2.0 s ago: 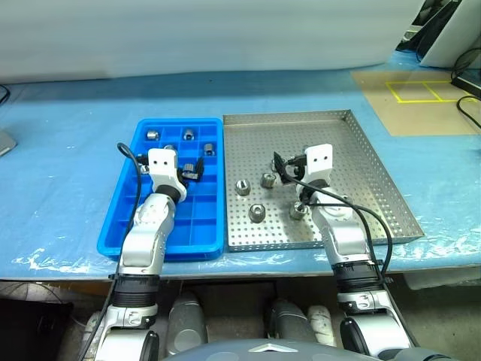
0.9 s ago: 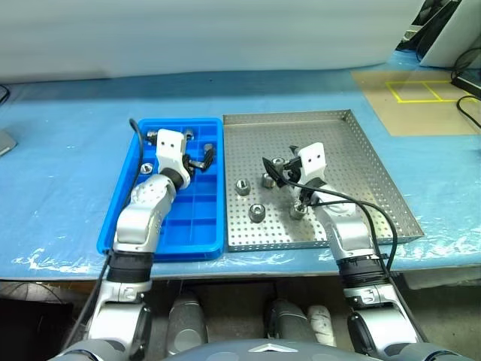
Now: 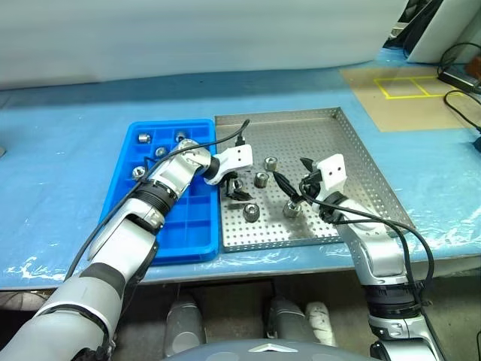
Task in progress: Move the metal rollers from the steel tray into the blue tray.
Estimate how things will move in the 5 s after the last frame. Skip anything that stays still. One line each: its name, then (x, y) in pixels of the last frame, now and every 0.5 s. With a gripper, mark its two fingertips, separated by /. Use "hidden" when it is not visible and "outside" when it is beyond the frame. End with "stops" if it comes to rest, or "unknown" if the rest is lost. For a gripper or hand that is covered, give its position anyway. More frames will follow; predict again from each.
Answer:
metal roller: (236, 185) (229, 188) (223, 189) (219, 189) (219, 187) (225, 172) (155, 168) (142, 185) (124, 194) (126, 203) (132, 204)
metal roller: (251, 213) (244, 212) (239, 211) (238, 207) (239, 205) (244, 208) (251, 207) (254, 206) (258, 206) stops
metal roller: (292, 209) (284, 207) (278, 204) (274, 202) (275, 202) (282, 205) (290, 205) (292, 206) (296, 207) stops
metal roller: (261, 180) (253, 179) (247, 179) (245, 177) (245, 175) (252, 175) (259, 175) hidden hidden hidden hidden
metal roller: (271, 164) (261, 163) (255, 162) (254, 161) (256, 159) (262, 159) hidden hidden hidden hidden hidden
metal roller: hidden hidden hidden hidden hidden (326, 193) hidden hidden hidden hidden (344, 199)
left gripper: (253, 198)/(242, 174) (235, 202)/(230, 180) (224, 206)/(225, 184) (223, 203)/(222, 185) (225, 199)/(224, 182) (236, 180)/(233, 165) (170, 169)/(158, 160) (157, 182)/(143, 176) (139, 189)/(124, 185) (143, 197)/(122, 188) (161, 177)/(139, 169)
right gripper: (273, 172)/(300, 158) (272, 175)/(300, 163) (273, 181)/(300, 170) (273, 181)/(301, 171) (271, 179)/(298, 169) (258, 176)/(284, 163) (224, 170)/(243, 148) (218, 177)/(232, 153) (219, 178)/(233, 154) (221, 178)/(235, 155) (227, 179)/(242, 155)

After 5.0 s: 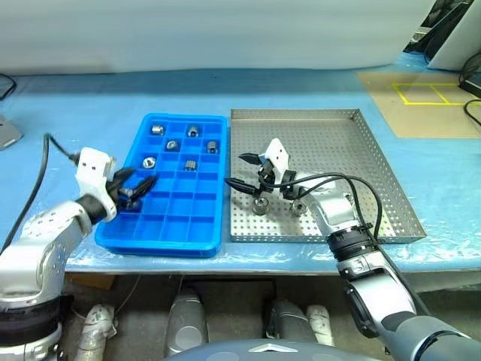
metal roller: (132, 204) hidden hidden hidden (121, 211) hidden hidden hidden hidden hidden (138, 200)
metal roller: (261, 206) (259, 205) (249, 204) (248, 203) (241, 201) (212, 191) (182, 181) (171, 177) (169, 172) (167, 174) (168, 179)
metal roller: (299, 208) (298, 206) (286, 203) (285, 203) (286, 203) (290, 205) (295, 206) (299, 207) stops
metal roller: hidden (267, 175) (256, 174) hidden hidden hidden (265, 176) hidden hidden hidden (272, 175)
metal roller: hidden (280, 159) (268, 158) (268, 158) (268, 159) hidden hidden hidden hidden hidden (286, 159)
metal roller: (344, 199) (340, 199) (328, 194) (328, 194) (328, 194) hidden hidden hidden hidden hidden (346, 202)
left gripper: (156, 177)/(134, 168) (229, 188)/(216, 172) (253, 207)/(250, 187) (255, 214)/(255, 193) (251, 212)/(251, 195) (224, 197)/(218, 183) (196, 183)/(185, 171) (186, 176)/(172, 167) (184, 170)/(169, 163) (193, 161)/(175, 150) (213, 146)/(191, 129)
right gripper: (224, 180)/(238, 156) (270, 166)/(289, 147) (292, 202)/(308, 182) (285, 203)/(303, 182) (277, 203)/(293, 181) (253, 202)/(263, 177) (228, 201)/(234, 172) (224, 201)/(228, 171) (228, 201)/(231, 173) (236, 199)/(241, 170) (247, 195)/(253, 166)

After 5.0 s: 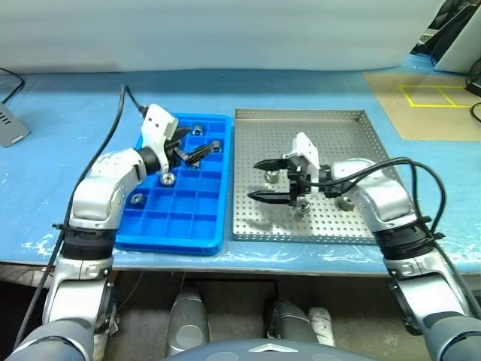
metal roller: (138, 200) (123, 208) (112, 218) (112, 219) (111, 220) (109, 222) (104, 223) hidden (146, 196) (144, 196) hidden
metal roller: (168, 179) (155, 184) (144, 190) (143, 191) (143, 192) (143, 192) hidden (165, 180) (178, 175) (177, 176) hidden
metal roller: (303, 207) (289, 203) (278, 201) (278, 199) (277, 198) (262, 185) (215, 179) (153, 197) (148, 214) (162, 221) (160, 221)
metal roller: (272, 175) (260, 173) hidden hidden (247, 172) (245, 172) (243, 171) hidden hidden hidden (277, 174)
metal roller: (286, 159) (273, 157) (259, 156) (259, 157) (259, 157) (257, 157) (263, 157) (284, 159) hidden (295, 162) (289, 161)
metal roller: (346, 202) (331, 195) (320, 188) (320, 188) (320, 188) (318, 187) (316, 187) hidden hidden hidden (349, 203)
left gripper: (213, 146)/(191, 129) (289, 184)/(280, 159) (292, 206)/(289, 179) (290, 207)/(286, 184) (287, 208)/(282, 188) (272, 196)/(265, 178) (227, 186)/(216, 171) (167, 199)/(150, 189) (163, 216)/(146, 207) (175, 217)/(159, 202) (219, 183)/(204, 166)
right gripper: (247, 195)/(253, 166) (283, 192)/(299, 168) (300, 199)/(322, 179) (299, 198)/(321, 179) (297, 198)/(319, 178) (288, 195)/(307, 173) (259, 194)/(270, 167) (219, 201)/(220, 171) (218, 210)/(216, 179) (220, 206)/(220, 176) (252, 176)/(260, 153)

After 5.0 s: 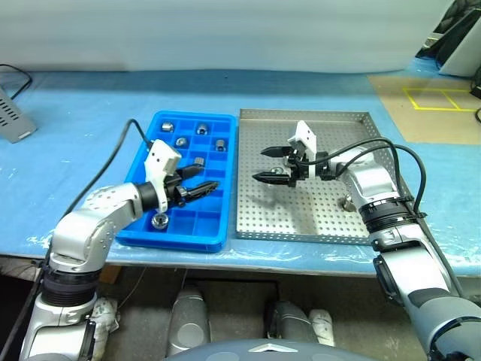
metal roller: (160, 221) (152, 223) (150, 225) (150, 225) (147, 227) (151, 225) (153, 223) (152, 223) (148, 226) (144, 228) (144, 228)
metal roller: (277, 174) (268, 174) (265, 175) (265, 175) (256, 171) (217, 180) (184, 186) (186, 204) (181, 204) (177, 205) hidden
metal roller: (289, 161) (283, 159) (282, 159) (282, 159) (279, 159) (283, 160) (286, 161) (287, 161) hidden (277, 159) (277, 158)
metal roller: (349, 203) (340, 199) hidden hidden hidden hidden (349, 202) (348, 202) (340, 200) (334, 198) hidden
left gripper: (219, 183)/(204, 166) (238, 190)/(225, 174) (236, 192)/(224, 176) (236, 194)/(224, 178) (216, 187)/(203, 170) (185, 194)/(169, 180) (162, 198)/(143, 187) (182, 193)/(163, 180) (214, 186)/(199, 172) (220, 188)/(206, 173) (221, 193)/(208, 177)
right gripper: (252, 176)/(260, 153) (253, 179)/(266, 159) (253, 185)/(267, 167) (255, 182)/(268, 167) (249, 178)/(260, 165) (211, 189)/(220, 173) (179, 196)/(186, 178) (193, 189)/(197, 168) (246, 156)/(256, 140) (258, 151)/(272, 138) (255, 156)/(271, 144)

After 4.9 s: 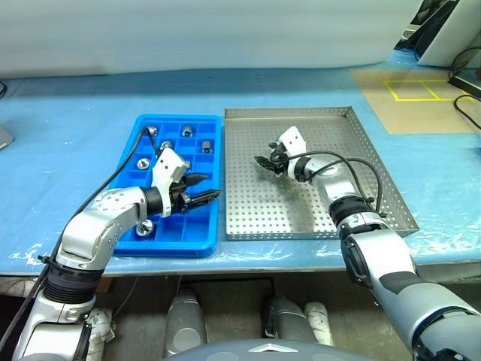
metal roller: hidden hidden hidden hidden hidden (135, 199) hidden hidden (122, 208) stops
metal roller: (277, 158) (277, 158) (277, 157) (276, 157) (252, 163) (210, 172) (208, 178) (206, 183) hidden hidden hidden
metal roller: hidden hidden hidden hidden hidden (347, 201) (343, 199) (340, 197) (332, 195) (334, 192) (336, 189)
left gripper: (221, 193)/(208, 177) (222, 194)/(210, 178) (224, 197)/(211, 180) (224, 198)/(211, 181) (207, 197)/(193, 181) (170, 202)/(156, 184) (204, 196)/(191, 179) (238, 190)/(226, 173) (263, 197)/(252, 179) (272, 200)/(261, 182) (270, 201)/(259, 183)
right gripper: (254, 157)/(270, 144) (259, 153)/(276, 141) (263, 158)/(279, 149) (264, 158)/(279, 150) (241, 166)/(254, 156) (200, 180)/(206, 165) (240, 179)/(247, 162) (280, 178)/(288, 159) (311, 186)/(324, 171) (326, 191)/(341, 179) (328, 192)/(343, 182)

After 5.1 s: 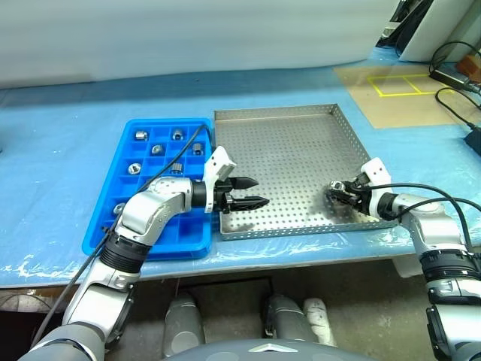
metal roller: (120, 210) hidden hidden (144, 195) hidden hidden hidden hidden hidden hidden hidden
metal roller: hidden hidden (167, 178) (177, 175) (177, 175) hidden hidden hidden hidden hidden hidden
metal roller: hidden (136, 235) (150, 226) (159, 220) (158, 220) (152, 224) (145, 229) hidden hidden hidden hidden
metal roller: hidden (168, 207) (183, 202) (192, 198) (192, 198) (184, 201) (175, 205) stops
metal roller: (337, 189) (296, 174) (222, 181) (216, 200) (210, 230) (205, 232) (198, 234) stops
left gripper: (269, 201)/(259, 183) (236, 181)/(224, 164) (191, 194)/(174, 178) (184, 217)/(168, 200) (197, 207)/(180, 191) (219, 190)/(204, 175) (242, 173)/(229, 159) (245, 173)/(231, 160) (248, 174)/(234, 161) stops
right gripper: (328, 193)/(343, 182) (285, 179)/(299, 167) (213, 190)/(224, 173) (210, 210)/(219, 190) (211, 212)/(213, 187) (240, 185)/(251, 168) (272, 167)/(292, 159) (268, 171)/(288, 162) (267, 174)/(286, 164) stops

